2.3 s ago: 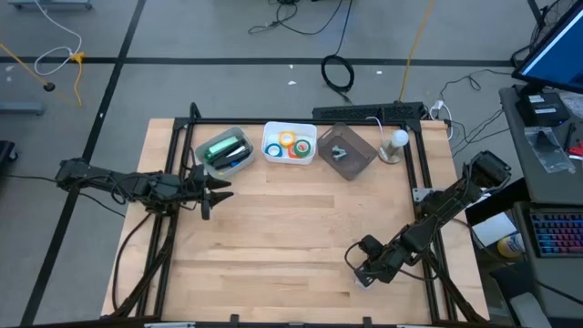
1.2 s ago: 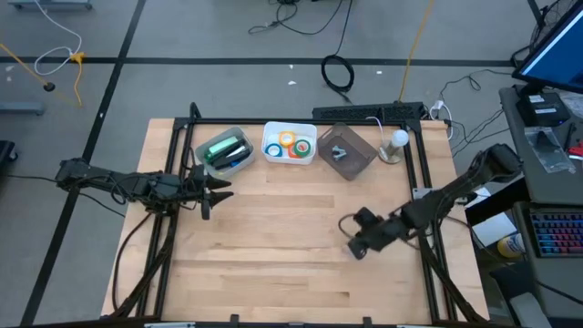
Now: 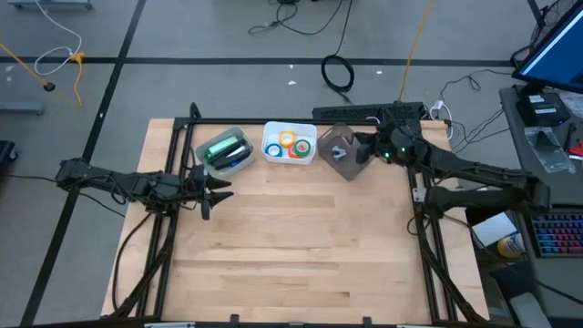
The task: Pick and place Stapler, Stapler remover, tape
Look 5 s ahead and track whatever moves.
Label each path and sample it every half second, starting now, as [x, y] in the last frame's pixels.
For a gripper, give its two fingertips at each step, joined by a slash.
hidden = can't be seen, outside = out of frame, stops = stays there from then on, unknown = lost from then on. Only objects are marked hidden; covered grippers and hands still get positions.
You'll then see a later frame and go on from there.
white and purple staple remover: [350, 141] [351, 149] [353, 154] [353, 159] stops
robot's right gripper: [355, 135]/[355, 135] [354, 140]/[354, 140] [355, 144]/[355, 144] [353, 153]/[353, 153] [352, 154]/[352, 154] [352, 155]/[352, 155] [354, 159]/[354, 159] [352, 158]/[353, 157] [346, 152]/[348, 150] [353, 148]/[354, 146] [361, 167]/[361, 166]

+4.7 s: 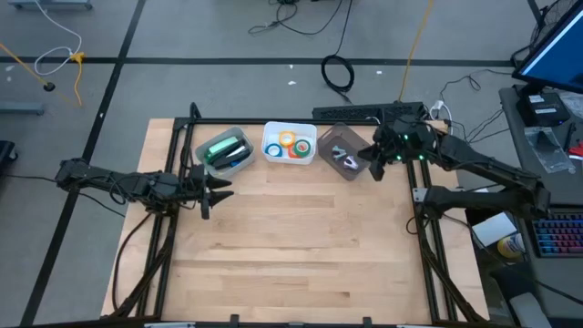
robot's left gripper: [232, 184]/[234, 193] [227, 179]/[227, 189] [220, 177]/[221, 187] [220, 177]/[221, 187] [223, 178]/[225, 188] [227, 180]/[229, 189] stops
robot's right gripper: [358, 154]/[358, 153] [368, 171]/[368, 170] [386, 167]/[387, 166] [376, 171]/[376, 169] [371, 178]/[372, 177] [370, 177]/[371, 176] [367, 177]/[368, 176] [366, 180]/[367, 178] [367, 175]/[367, 173] stops

